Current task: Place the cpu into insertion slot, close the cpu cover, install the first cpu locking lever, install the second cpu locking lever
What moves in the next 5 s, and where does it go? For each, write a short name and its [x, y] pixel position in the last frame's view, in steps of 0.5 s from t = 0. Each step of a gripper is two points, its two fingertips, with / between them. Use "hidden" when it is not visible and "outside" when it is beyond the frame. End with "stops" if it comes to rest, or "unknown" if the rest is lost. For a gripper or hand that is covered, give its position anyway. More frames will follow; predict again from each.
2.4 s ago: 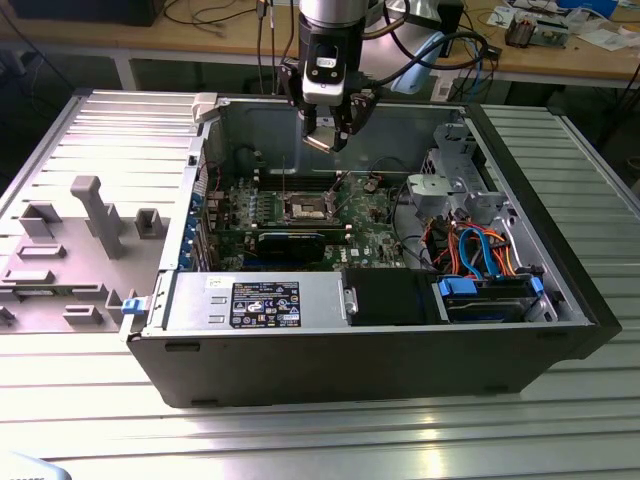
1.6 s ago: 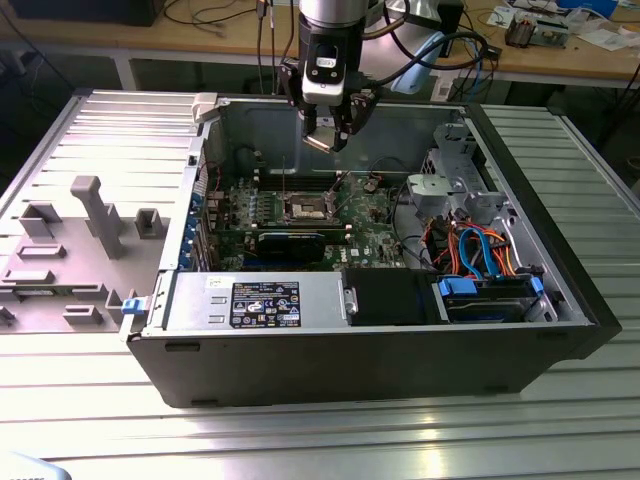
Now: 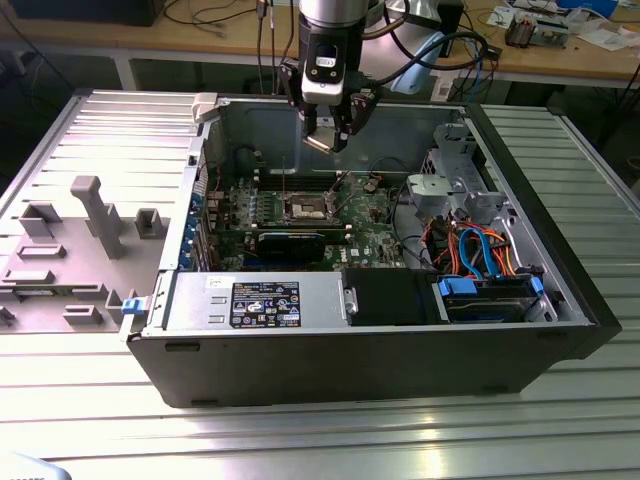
gripper: [337, 150]/[312, 138] [337, 150]/[312, 138] [337, 151]/[312, 138] [337, 154]/[312, 143] [339, 160]/[313, 150] [339, 162]/[313, 152] [338, 159]/[312, 148] stops

